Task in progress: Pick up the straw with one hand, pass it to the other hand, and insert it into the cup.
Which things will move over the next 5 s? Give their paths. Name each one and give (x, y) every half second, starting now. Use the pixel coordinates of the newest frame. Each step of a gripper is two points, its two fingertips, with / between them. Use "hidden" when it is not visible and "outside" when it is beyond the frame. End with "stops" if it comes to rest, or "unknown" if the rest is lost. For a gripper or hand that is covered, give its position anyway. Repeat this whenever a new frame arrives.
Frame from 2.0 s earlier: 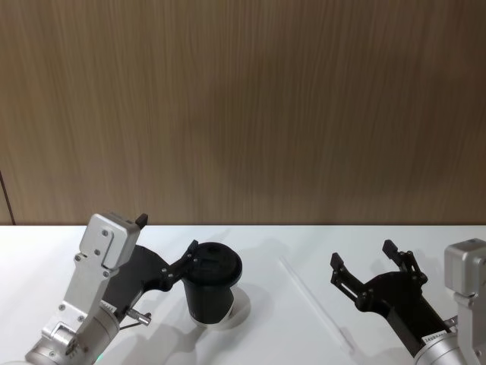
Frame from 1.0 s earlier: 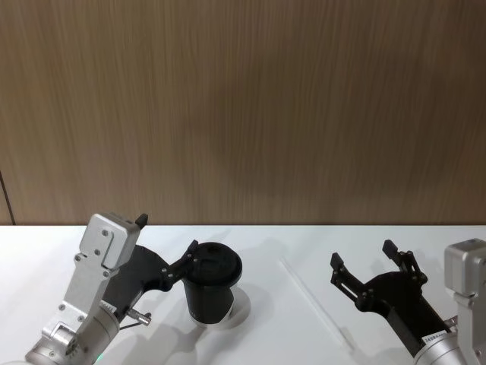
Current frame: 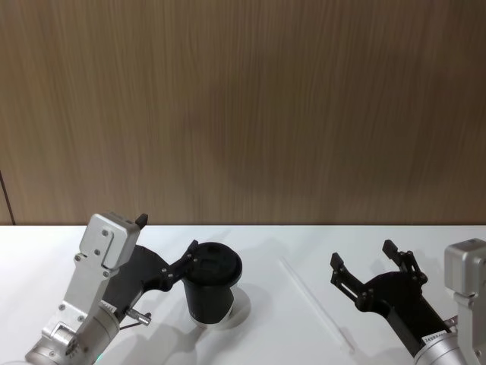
robot's right gripper: (337, 256)/(387, 242) (337, 256)/(387, 242) (337, 256)/(387, 242) (337, 256)/(387, 242) (337, 256)/(387, 242) (336, 257)/(387, 243) (339, 269)/(388, 254) (334, 289)/(381, 270) (325, 300)/(370, 278) (321, 311)/(364, 289) (321, 320)/(364, 298)

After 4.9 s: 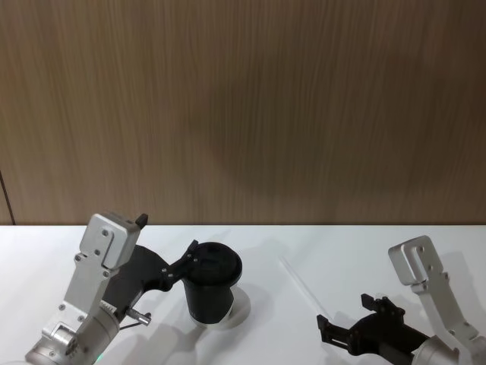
white straw: (317, 305) (317, 305) (317, 305) (317, 305) (317, 305) (318, 305) (313, 306) (312, 300) (316, 262) (308, 223) (287, 197)
robot's right gripper: (321, 319)/(363, 297) (327, 320)/(368, 300) (332, 320)/(372, 301) (329, 324)/(368, 305) (329, 325)/(368, 306) (335, 324)/(358, 312) (340, 327)/(346, 324) (342, 326)/(344, 326) (346, 296)/(348, 295) (342, 255)/(343, 255) (317, 240)/(319, 239)

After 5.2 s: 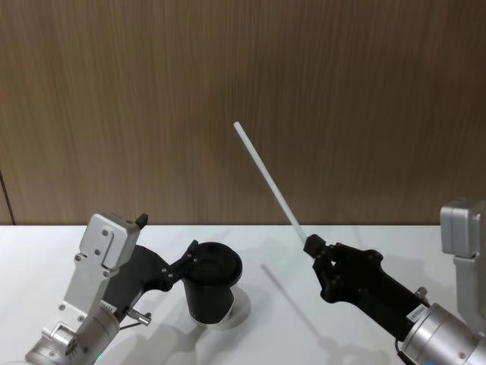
white straw: (277, 191) (259, 194) (243, 198) (235, 199) stops
robot's left gripper: (145, 215)/(193, 242) (145, 215)/(193, 242) (145, 215)/(193, 242) (153, 207)/(201, 233) (164, 190)/(211, 216) (170, 188)/(214, 214) (175, 194)/(216, 223) (186, 199)/(223, 231) (195, 198)/(229, 227) (198, 186)/(226, 208) (206, 177)/(229, 194)
robot's right gripper: (309, 240)/(311, 239) (295, 248)/(296, 247) (281, 255)/(282, 254) (275, 257)/(277, 256) stops

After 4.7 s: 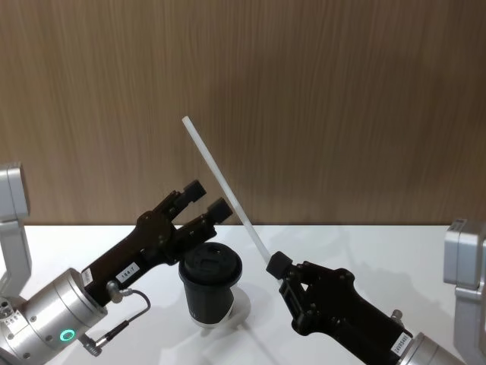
white straw: (233, 200) (233, 200) (233, 200) (233, 200) (232, 200) (228, 201) (220, 205) (212, 205) (207, 194) (200, 187) (194, 186)
robot's left gripper: (200, 182)/(225, 201) (209, 174)/(231, 190) (218, 167)/(239, 181) (225, 163)/(241, 173) (228, 166)/(234, 170) (224, 170)/(226, 171) (213, 173)/(214, 174) (207, 176)/(207, 177) (203, 164)/(204, 165) (199, 160)/(201, 161) (195, 161)/(197, 161)
robot's right gripper: (273, 258)/(275, 257) (273, 258)/(275, 257) (273, 258)/(275, 257) (273, 258)/(275, 257) (273, 258)/(275, 257) (273, 258)/(275, 257) (271, 258)/(276, 255) (259, 262)/(281, 247) (250, 270)/(290, 242) stops

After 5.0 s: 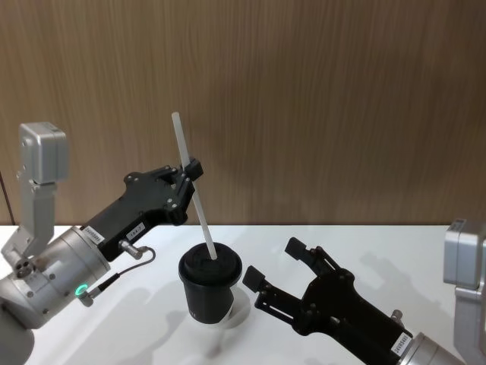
white straw: (194, 186) (195, 184) (196, 183) (199, 183) (204, 186) (204, 183) (203, 181) (204, 184) (205, 188) (206, 194) (209, 222)
robot's left gripper: (195, 161)/(197, 161) (195, 163)/(196, 164) (196, 158)/(198, 159) (199, 160)/(201, 161) (205, 163)/(207, 164) (205, 160)/(207, 160) (204, 156)/(205, 157) (205, 161)/(206, 162) (206, 163)/(207, 164) (208, 172)/(209, 172) (209, 178)/(217, 183)

